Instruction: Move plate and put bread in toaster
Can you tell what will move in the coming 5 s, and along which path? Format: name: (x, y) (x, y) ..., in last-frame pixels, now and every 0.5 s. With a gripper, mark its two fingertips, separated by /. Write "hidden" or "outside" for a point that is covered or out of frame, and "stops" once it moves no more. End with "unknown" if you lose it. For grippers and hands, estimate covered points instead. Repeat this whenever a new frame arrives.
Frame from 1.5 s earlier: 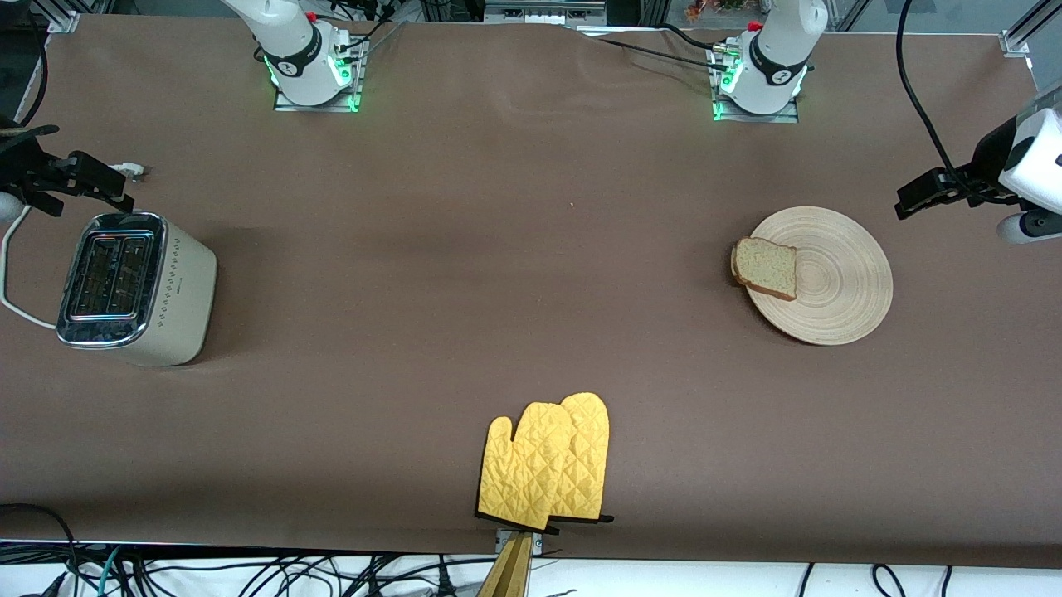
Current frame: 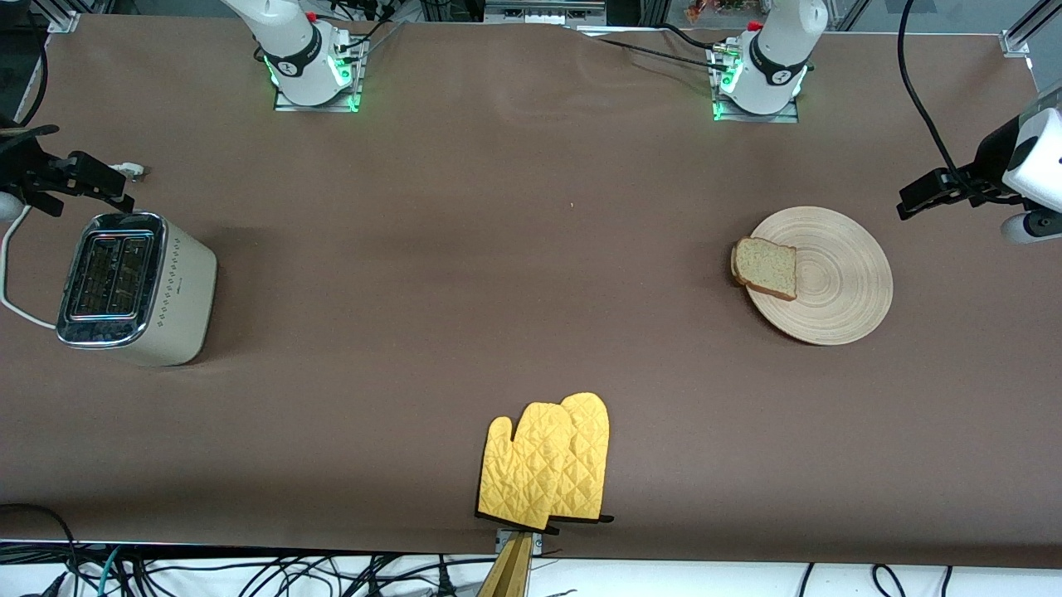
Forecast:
round wooden plate: (818, 275) (818, 275) (818, 275) (818, 275) (818, 275) (818, 275) (818, 275) (817, 275) (815, 275) (806, 275) (739, 285)
slice of bread: (765, 267) (765, 267) (765, 267) (765, 267) (765, 267) (765, 267) (765, 267) (764, 269) (762, 274) (749, 275) (683, 282)
robot's left gripper: (903, 212)/(967, 199) (892, 212)/(955, 200) (897, 220)/(956, 213) (924, 244)/(967, 243) (899, 262)/(919, 267) (876, 268)/(888, 275) (866, 273)/(875, 280) (856, 275)/(861, 278) (855, 275)/(857, 277) (850, 274)/(852, 276) (831, 279)/(831, 281)

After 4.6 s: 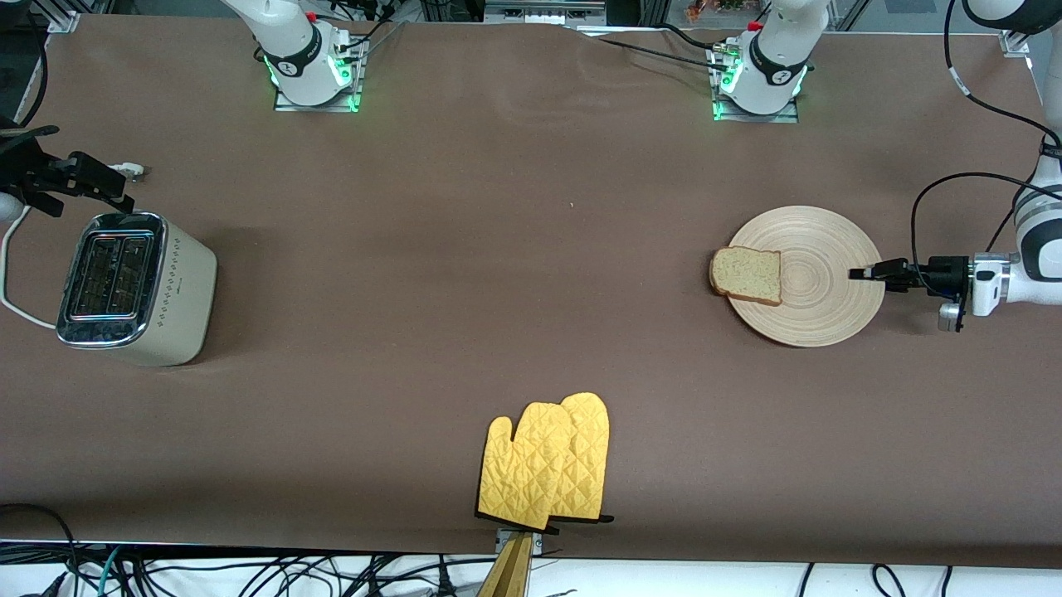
round wooden plate: (805, 275) (727, 287) (648, 299) (573, 302) (500, 294) (481, 292) stops
slice of bread: (747, 275) (671, 284) (596, 292) (522, 295) (452, 290) (433, 289) (433, 289) (433, 289) (433, 289) (432, 289) (422, 293)
robot's left gripper: (851, 274)/(851, 276) (822, 281)/(822, 283) (726, 298)/(727, 300) (601, 305)/(603, 307) (540, 293)/(542, 295) (530, 290)/(534, 293) (543, 296)/(561, 306) (584, 292)/(601, 306) (745, 304)/(776, 333) (864, 245)/(909, 274) (921, 189)/(980, 195)
robot's right gripper: (63, 210)/(128, 207) (63, 210)/(128, 207) (63, 211)/(128, 207) (63, 211)/(128, 207) (65, 209)/(129, 205) (71, 207)/(134, 203) (198, 227)/(248, 218) (286, 260)/(324, 257) (381, 281)/(412, 275) (404, 289)/(417, 285) (405, 292)/(408, 291)

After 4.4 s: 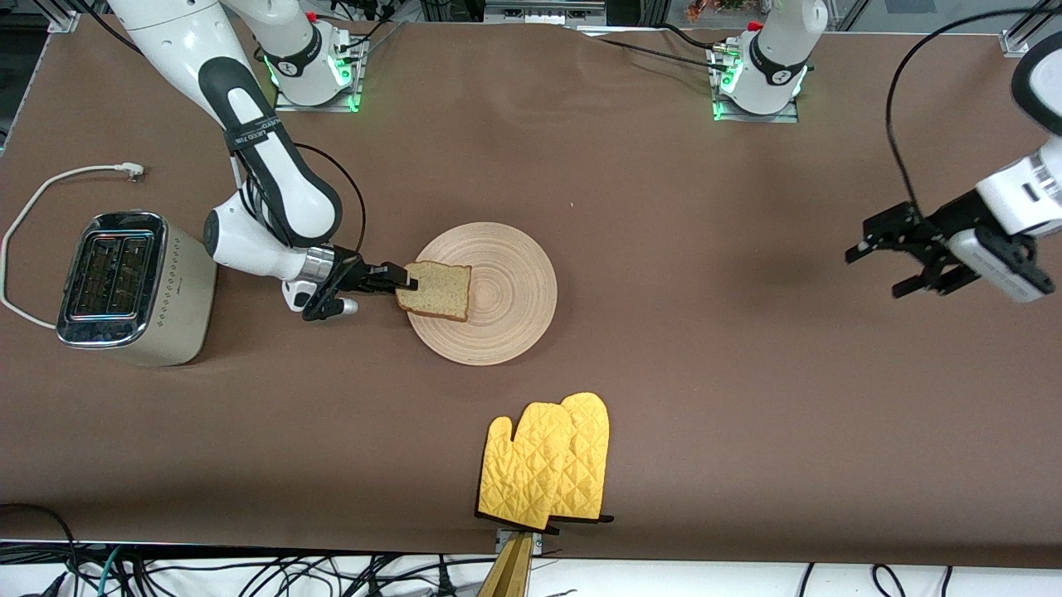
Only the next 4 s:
slice of bread: (433, 289) (424, 293) (370, 285) (254, 260) (150, 246) (91, 255) (102, 270) (113, 280) (114, 280)
robot's left gripper: (850, 258)/(893, 289) (921, 192)/(978, 202) (891, 192)/(948, 180) (892, 197)/(955, 190) (894, 196)/(961, 195) stops
robot's right gripper: (402, 289)/(418, 284) (407, 291)/(410, 290) (365, 285)/(368, 284) (241, 266)/(244, 265) (94, 233)/(98, 232) (60, 256)/(65, 256) (64, 263)/(69, 263) (52, 271)/(85, 271) (46, 244)/(112, 243)

